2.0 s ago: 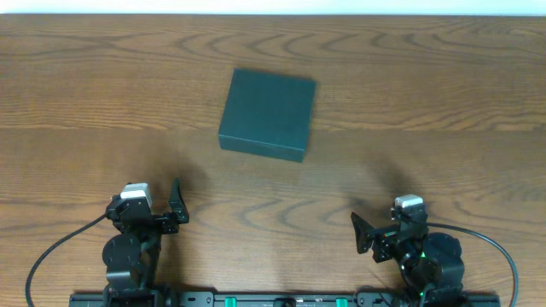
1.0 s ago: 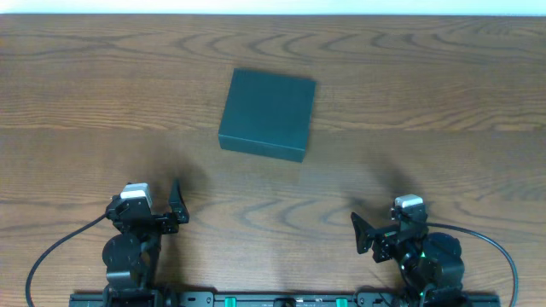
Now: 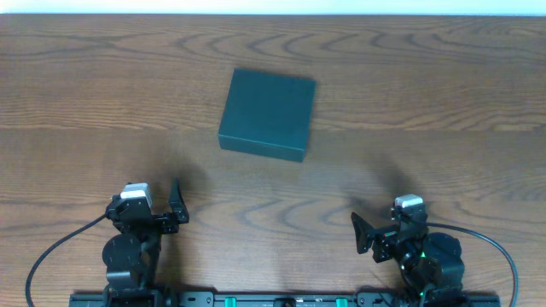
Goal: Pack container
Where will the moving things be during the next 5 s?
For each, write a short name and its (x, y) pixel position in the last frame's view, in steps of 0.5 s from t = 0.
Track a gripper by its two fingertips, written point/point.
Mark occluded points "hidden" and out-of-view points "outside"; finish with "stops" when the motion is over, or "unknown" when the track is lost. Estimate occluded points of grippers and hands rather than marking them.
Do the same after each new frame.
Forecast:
left gripper: (177, 178)/(130, 182) (187, 180)/(143, 182) (197, 182)/(156, 182) (213, 185)/(186, 181) (215, 123)/(210, 120) (214, 104)/(211, 102) (219, 133)/(214, 130) (222, 133)/(217, 132) (225, 105)/(221, 106) (209, 117)/(196, 118) (180, 136)/(146, 137)
right gripper: (352, 213)/(396, 203) (354, 207)/(392, 205) (355, 201)/(387, 206) (352, 183)/(376, 180) (312, 159)/(317, 156) (311, 136)/(314, 134) (336, 132)/(341, 131) (342, 119)/(347, 118) (348, 100)/(351, 98) (367, 97)/(372, 97) (398, 105)/(404, 106)

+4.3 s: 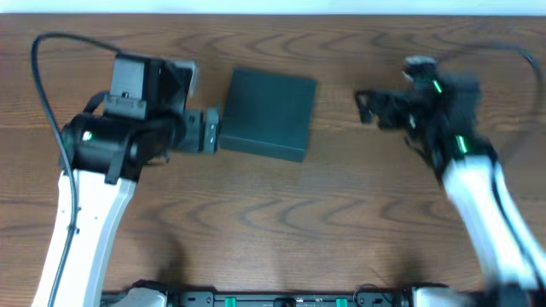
left gripper: (221, 110)/(217, 111) (192, 129)/(166, 130) (162, 147)/(116, 149) (150, 149)/(93, 149) (202, 85)/(185, 77) (215, 77)/(208, 70) (219, 84)/(214, 78) (223, 99)/(219, 96) (221, 132)/(216, 132) (188, 114)/(184, 113) (188, 151)/(185, 149)
right gripper: (355, 94)/(359, 93) (386, 102)/(391, 102) (416, 110)/(423, 112) (425, 110)/(431, 111) (342, 73)/(347, 70) (332, 72)/(336, 68) (339, 79)/(343, 76) (341, 73)/(344, 70) (390, 62)/(394, 58) (398, 104)/(404, 102) (372, 35)/(377, 32)

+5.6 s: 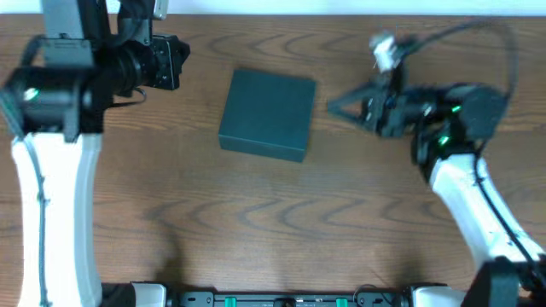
left gripper: (189, 49)/(187, 46) (215, 130)/(212, 127) (173, 89)/(171, 85) (78, 70)/(76, 67) (124, 88)/(122, 85) (160, 96)/(159, 93) (182, 89)/(180, 87) (175, 88)/(173, 85) (182, 99)/(179, 95) (208, 112)/(206, 109) (230, 112)/(227, 110)
right gripper: (327, 107)/(331, 104) (368, 82)/(371, 79) (412, 114)/(415, 109) (480, 100)/(484, 96) (436, 91)/(439, 86) (402, 88)/(404, 83) (382, 94)/(384, 91) (375, 93)/(377, 90) (351, 106)/(354, 103) (317, 134)/(320, 131) (287, 144)/(290, 141)

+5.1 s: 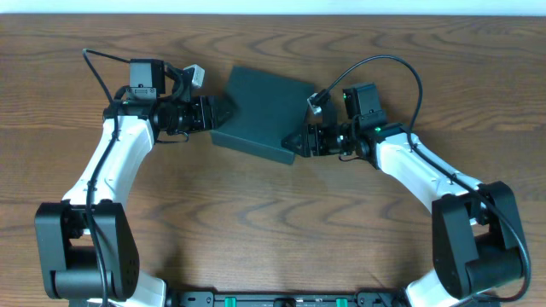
dark green box: (263, 114) (263, 114) (264, 117) (261, 120) (272, 126) (272, 126) (275, 118) stops
left gripper: (233, 111)/(230, 108) (226, 121)/(224, 117) (224, 125)/(222, 122) (219, 118)/(216, 115) (231, 118)/(229, 115) (236, 116)/(234, 113) (242, 131)/(240, 128) (242, 135)/(240, 131) stops
right gripper: (282, 143)/(285, 141) (282, 143)/(285, 141) (294, 142)/(298, 139) (296, 120)/(299, 118) (296, 132)/(300, 129) (299, 173)/(302, 170) (318, 160)/(320, 156) (313, 96)/(316, 92) (305, 137)/(308, 133) (331, 159)/(334, 156) (313, 157)/(317, 155)

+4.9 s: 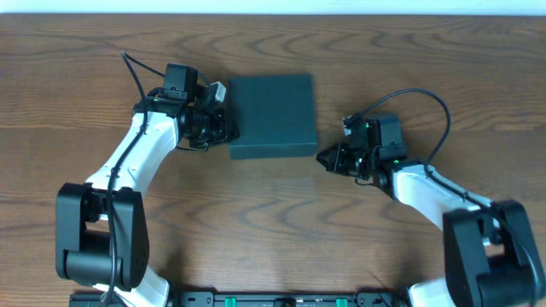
dark green box: (272, 116) (272, 116) (271, 116) (270, 117) (266, 115) (262, 113) (256, 112) stops
left gripper: (239, 135)/(236, 131) (239, 136)/(236, 133) (239, 137)/(236, 133) (238, 137)/(236, 134) (237, 137)/(235, 134) (237, 137)/(235, 134) (232, 137)/(230, 134) (220, 167)/(217, 164) (205, 204)/(201, 202) (209, 213)/(204, 211) (205, 197)/(188, 196)
right gripper: (316, 157)/(319, 154) (304, 158)/(308, 156) (300, 158)/(303, 155) (297, 157)/(301, 154) (300, 156)/(304, 153) (297, 155)/(300, 152) (293, 153)/(297, 151) (322, 178)/(326, 176) (358, 211)/(364, 207) (363, 224)/(368, 222) (352, 225)/(357, 223)

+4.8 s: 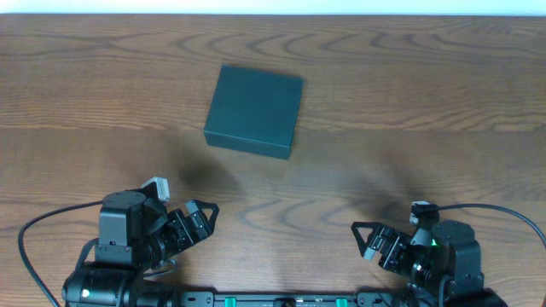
left gripper: (218, 206)/(213, 205) (186, 183)/(149, 182) (178, 183)/(136, 183) (178, 188)/(134, 189) (177, 194)/(133, 196) stops
right gripper: (352, 225)/(357, 223) (352, 225)/(357, 223) (352, 225)/(357, 223) (352, 225)/(357, 223) (352, 225)/(357, 223) (350, 224)/(354, 222) (346, 224)/(350, 221) (347, 209)/(375, 195) (347, 202)/(391, 180) stops

